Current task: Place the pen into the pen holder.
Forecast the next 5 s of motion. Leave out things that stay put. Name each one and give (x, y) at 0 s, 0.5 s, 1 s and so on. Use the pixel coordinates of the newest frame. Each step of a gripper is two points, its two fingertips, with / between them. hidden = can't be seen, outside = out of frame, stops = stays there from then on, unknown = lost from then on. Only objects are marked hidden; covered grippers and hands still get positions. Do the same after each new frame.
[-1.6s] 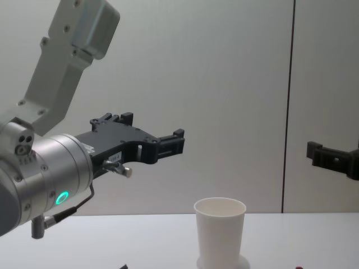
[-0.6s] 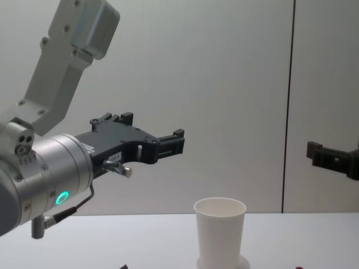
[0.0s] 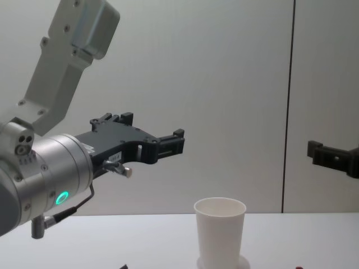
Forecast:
right gripper: (311, 148)/(358, 146) (315, 173)/(358, 172) (318, 199)/(358, 198) (307, 232)/(350, 231) (297, 257)/(339, 256) (294, 268)/(335, 267) outside outside outside outside outside

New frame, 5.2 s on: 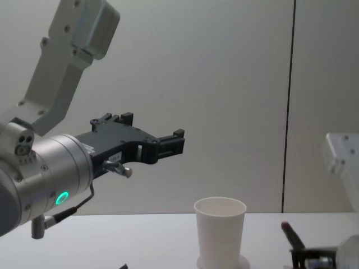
black marker with red ends: (303, 256) (300, 211) (285, 163) (259, 155) (233, 147) (222, 155) (217, 162) (213, 165) (217, 190) hidden (231, 221)
right gripper: (295, 258)/(306, 256) (291, 210)/(303, 207) (279, 162)/(291, 158) (254, 155)/(265, 151) (228, 148)/(240, 143) (218, 156)/(229, 151) (213, 163)/(223, 158) (208, 166)/(218, 161) (202, 170)/(221, 161) (194, 172)/(228, 157) (199, 157)/(239, 144)

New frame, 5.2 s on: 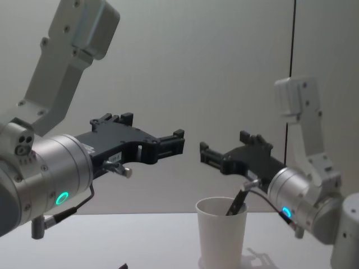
left gripper: (129, 118)/(181, 137) (129, 118)/(181, 137) (129, 118)/(181, 137) (129, 118)/(181, 137) (129, 118)/(181, 137) (128, 121)/(179, 140) (122, 145)/(172, 159) (114, 176)/(162, 186) (107, 208)/(153, 214) (103, 234)/(149, 242) (103, 256)/(148, 267)
right gripper: (203, 148)/(243, 136) (222, 123)/(264, 115) (254, 118)/(300, 113) (281, 123)/(321, 118) (308, 128)/(342, 124) (331, 133)/(358, 129) (334, 134)/(358, 130) stops

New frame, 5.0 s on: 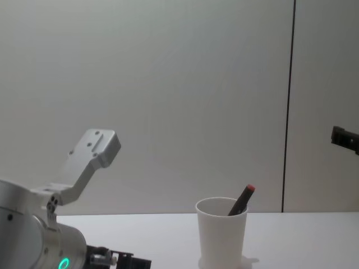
black and clear pen: hidden (123, 267) (123, 267) (123, 267) (123, 267) (123, 267) (126, 268) (128, 268) (130, 268) (119, 266) (102, 244)
left gripper: (103, 256)/(148, 267) outside outside outside outside outside outside outside outside outside (105, 241)/(115, 245)

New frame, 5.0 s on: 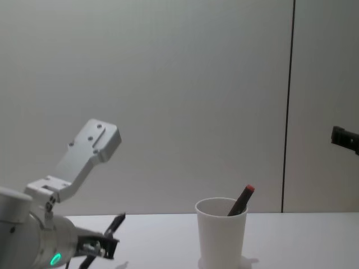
black and clear pen: (102, 244) (107, 200) (125, 154) (156, 111) (176, 87) (194, 68) (212, 50) (217, 45) stops
left gripper: (105, 241)/(115, 245) (108, 196)/(119, 202) (123, 149)/(133, 154) (150, 106)/(161, 111) (169, 82)/(180, 88) (186, 63)/(198, 69) (204, 45)/(215, 51) (208, 40)/(219, 46) stops
right gripper: (334, 134)/(358, 131) (334, 134)/(358, 131) (334, 134)/(358, 131) (334, 134)/(358, 131) (325, 118)/(353, 118) (313, 98)/(347, 103) (302, 78)/(340, 87) (284, 50)/(322, 62) (265, 23)/(302, 35) (247, 7)/(285, 16) (237, 0)/(273, 5)

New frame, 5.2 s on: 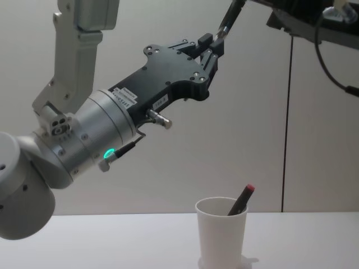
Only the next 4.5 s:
black and clear pen: (217, 45) (217, 45) (217, 45) (217, 45) (218, 41) (222, 38) (237, 38) (264, 49) (273, 75) (267, 105)
left gripper: (208, 39)/(220, 45) (208, 39)/(220, 45) (208, 39)/(220, 45) (208, 39)/(220, 45) (200, 34)/(233, 49) (192, 30)/(241, 54) stops
right gripper: (236, 0)/(269, 3) (230, 0)/(254, 1) (232, 0)/(244, 3) (232, 0)/(243, 1) (236, 0)/(246, 0) (240, 0)/(250, 0) (255, 0)/(265, 0) (278, 8)/(287, 10) (282, 35)/(291, 37) (272, 68)/(281, 71)

